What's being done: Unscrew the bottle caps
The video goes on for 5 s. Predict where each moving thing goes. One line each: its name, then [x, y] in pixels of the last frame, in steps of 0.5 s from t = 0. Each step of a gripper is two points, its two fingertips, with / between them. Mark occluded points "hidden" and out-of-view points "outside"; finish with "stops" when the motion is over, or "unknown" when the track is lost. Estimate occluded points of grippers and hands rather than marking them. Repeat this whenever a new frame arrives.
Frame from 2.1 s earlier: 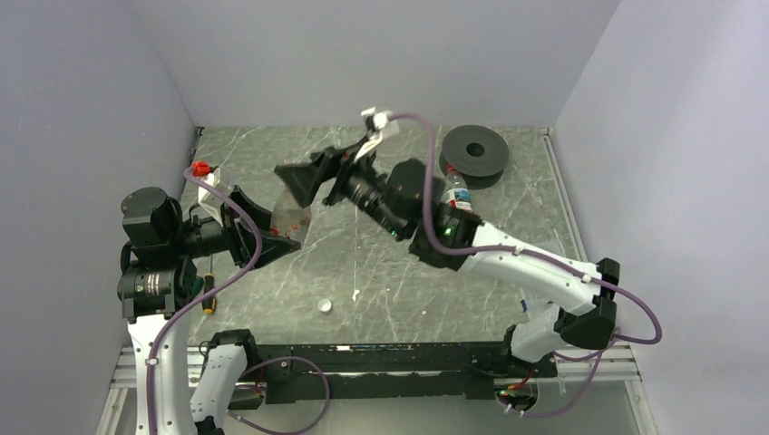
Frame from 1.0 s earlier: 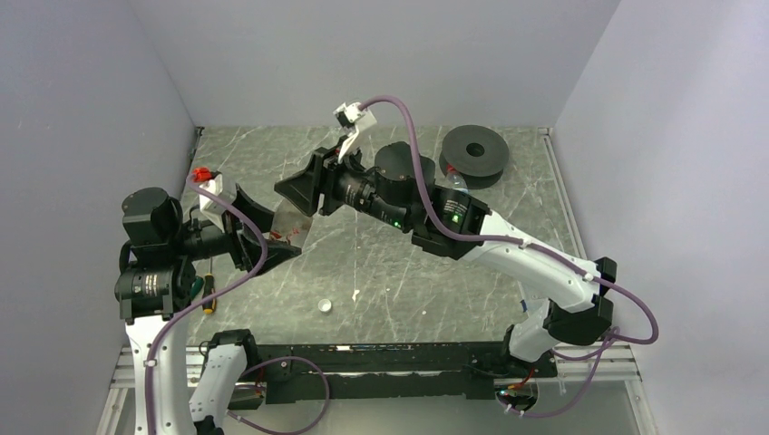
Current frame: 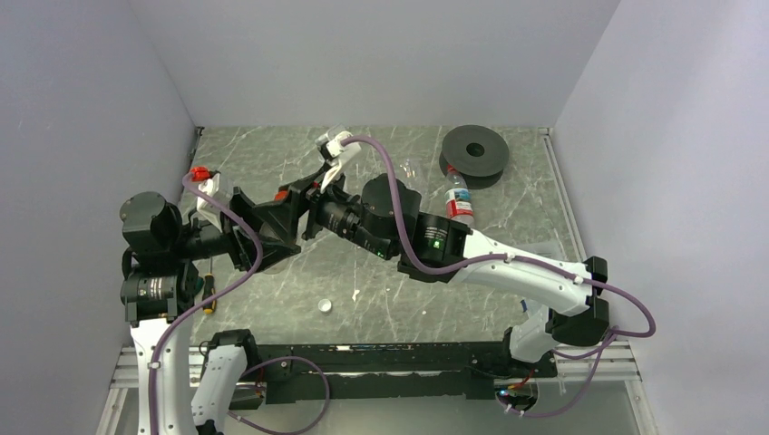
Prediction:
small brownish bottle: [276, 230] [278, 222] [276, 221] [275, 218] [276, 229] [272, 217] [263, 210] [265, 214] [268, 220] [271, 225] [268, 218]
robot's left gripper: [296, 226]/[300, 245] [292, 220]/[298, 239] [290, 217]/[298, 236] [290, 214]/[298, 233] [295, 225]/[296, 247] [290, 211]/[296, 230] [274, 199]/[287, 217] [274, 199]/[287, 216] [283, 204]/[294, 221] [294, 221]/[297, 242] [282, 204]/[292, 223]
robot's right gripper: [254, 207]/[278, 189] [265, 192]/[291, 180] [266, 192]/[289, 183] [266, 186]/[282, 179] [271, 214]/[277, 197] [270, 198]/[300, 166] [255, 174]/[295, 160] [257, 176]/[282, 168] [265, 177]/[280, 170] [271, 214]/[279, 184] [267, 168]/[306, 148]

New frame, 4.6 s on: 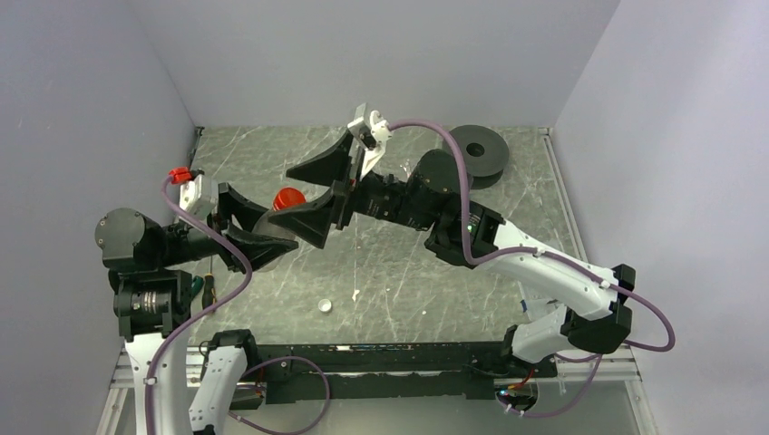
small brownish bottle: [272, 225] [266, 217] [266, 214] [272, 221] [275, 231] [269, 221] [268, 218] [269, 217] [276, 226] [282, 234] [285, 236]
robot's left gripper: [292, 219]/[296, 239] [279, 203]/[290, 221] [274, 200]/[287, 218] [289, 214]/[296, 233] [294, 228]/[297, 249] [279, 207]/[290, 226] [273, 201]/[286, 218] [280, 207]/[291, 225] [296, 232]/[299, 252] stops
robot's right gripper: [269, 213]/[286, 172] [263, 162]/[304, 146] [260, 180]/[281, 173] [266, 194]/[280, 183] [260, 223]/[280, 181] [265, 167]/[306, 151] [258, 184]/[287, 174] [267, 190]/[282, 181] [319, 148]/[328, 135] [367, 227]/[380, 221] [367, 277]/[381, 270]

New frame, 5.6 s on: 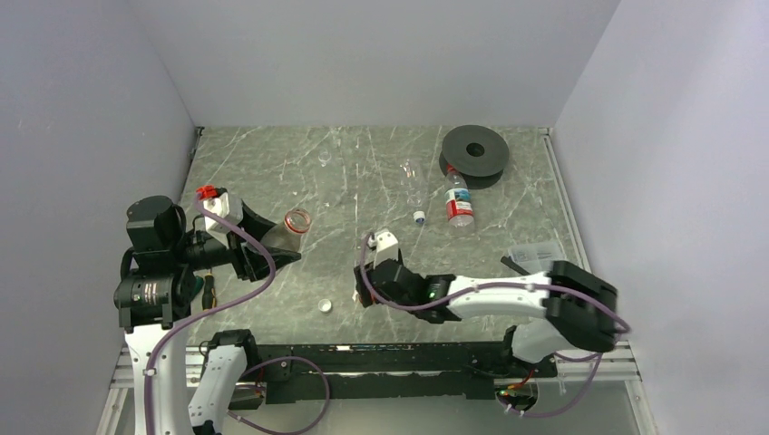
small brownish bottle: [285, 234] [285, 234] [285, 233] [286, 233] [312, 224] [348, 215] [352, 221] hidden hidden [353, 224] [353, 224]
robot's left gripper: [295, 233]/[300, 252] [295, 233]/[300, 251] [295, 233]/[300, 251] [295, 231]/[300, 249] [289, 222]/[302, 254] [277, 224]/[298, 246] [266, 219]/[291, 234] stops
robot's right gripper: [357, 285]/[379, 274] [343, 206]/[370, 178] [289, 232]/[312, 204] [275, 224]/[285, 212] [300, 206]/[313, 196] [338, 197]/[351, 190] [339, 205]/[351, 198] [340, 212]/[355, 205] [334, 215]/[364, 202] [366, 156]/[402, 154] [400, 197]/[431, 195]

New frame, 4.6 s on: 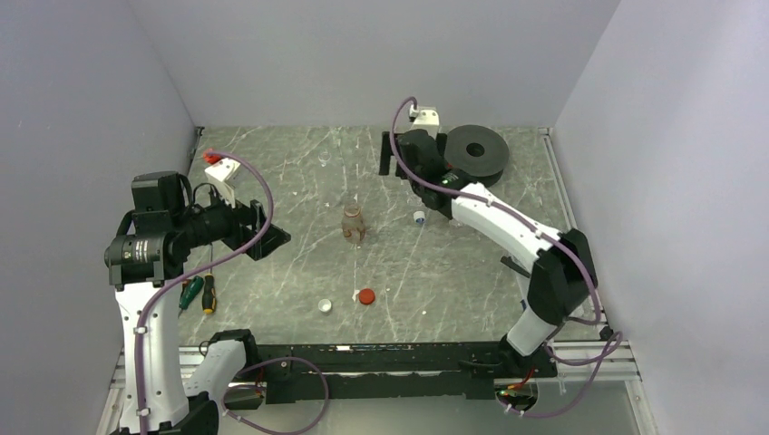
clear unlabeled plastic bottle: [415, 190] [415, 190] [412, 190] [408, 157] [355, 136] [299, 161] [269, 186] [258, 196] [255, 201] [252, 204] [262, 210]
blue and white bottle cap: [419, 217] [419, 217] [416, 219] hidden hidden [329, 220] [315, 232] [306, 241] [305, 245] [303, 239] [297, 201]
robot's left gripper: [263, 217]/[289, 234] [266, 218]/[291, 237] [267, 218]/[292, 238] [271, 216]/[293, 242] [257, 197]/[281, 242] [258, 185]/[271, 212] [262, 184]/[268, 195] [259, 183]/[267, 192] [261, 191]/[264, 197] [261, 196]/[265, 204] [262, 198]/[276, 217]
robot's right gripper: [385, 158]/[420, 159] [398, 199]/[429, 197] [402, 210]/[423, 209] [405, 191]/[420, 191] [360, 158]/[373, 155] [308, 206]/[313, 206] [287, 222]/[290, 224] [278, 234]/[280, 236] [277, 239]/[279, 241] [279, 212]/[296, 211] [306, 194]/[330, 170]

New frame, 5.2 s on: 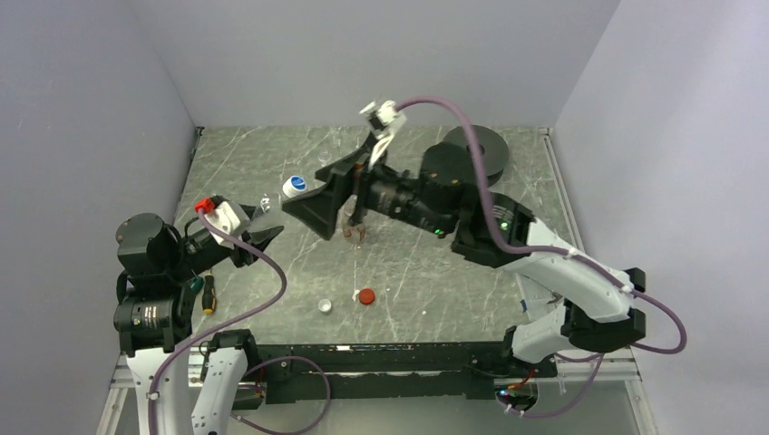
clear unlabeled plastic bottle: [267, 213] [267, 213] [265, 215] [263, 213] [268, 219] [266, 214] [255, 203] [253, 203] [260, 210] [271, 220] [258, 207]
blue and white bottle cap: [294, 186] hidden hidden hidden [290, 183] [290, 176] [278, 164] hidden hidden [296, 183] hidden
robot's left gripper: [269, 208]/[283, 225] [275, 218]/[286, 233] [274, 216]/[285, 230] [274, 214]/[285, 228] [290, 220]/[295, 235] [287, 219]/[293, 235] [265, 198]/[278, 212] [264, 200]/[277, 214] [272, 205]/[283, 219] [290, 224]/[294, 241] [272, 204]/[283, 219]
robot's right gripper: [284, 201]/[314, 172] [274, 177]/[308, 159] [272, 178]/[291, 169] [269, 174]/[280, 169] [272, 182]/[278, 172] [270, 189]/[291, 152] [256, 170]/[289, 152] [249, 160]/[272, 149] [258, 160]/[269, 152] [273, 191]/[274, 177] [264, 158]/[303, 131]

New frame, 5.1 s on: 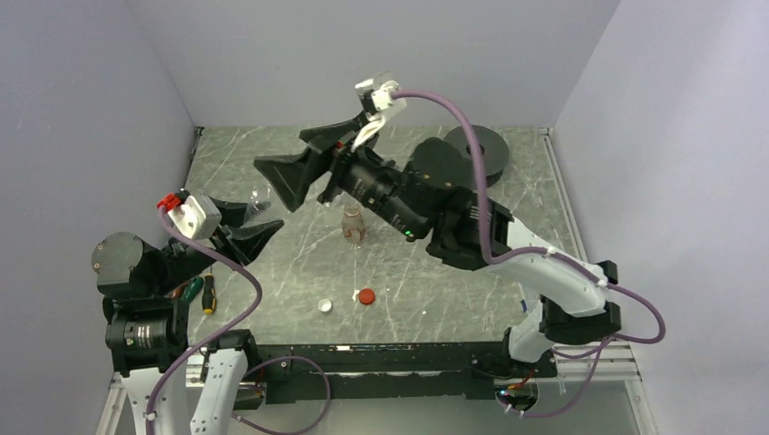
clear unlabeled plastic bottle: [256, 205] [251, 202] [265, 214] [267, 219] [256, 211] [254, 209] [257, 211] [269, 223] [260, 211] stops
blue and white bottle cap: hidden [278, 165] [292, 177] [299, 186] hidden hidden hidden [300, 191] hidden hidden [286, 178]
robot's left gripper: [269, 203]/[281, 217] [260, 200]/[273, 213] [274, 210]/[285, 224] [290, 227]/[295, 243] [265, 207]/[277, 221] [260, 204]/[274, 218] [263, 206]/[276, 219] [289, 224]/[294, 240] [270, 210]/[281, 225] [258, 202]/[272, 215] [267, 208]/[279, 223]
robot's right gripper: [259, 155]/[301, 130] [265, 165]/[281, 158] [274, 173]/[283, 165] [285, 196]/[295, 164] [254, 170]/[297, 147] [264, 170]/[288, 160] [264, 172]/[277, 166] [277, 200]/[283, 180] [274, 163]/[314, 140] [261, 178]/[282, 168] [269, 181]/[281, 173]

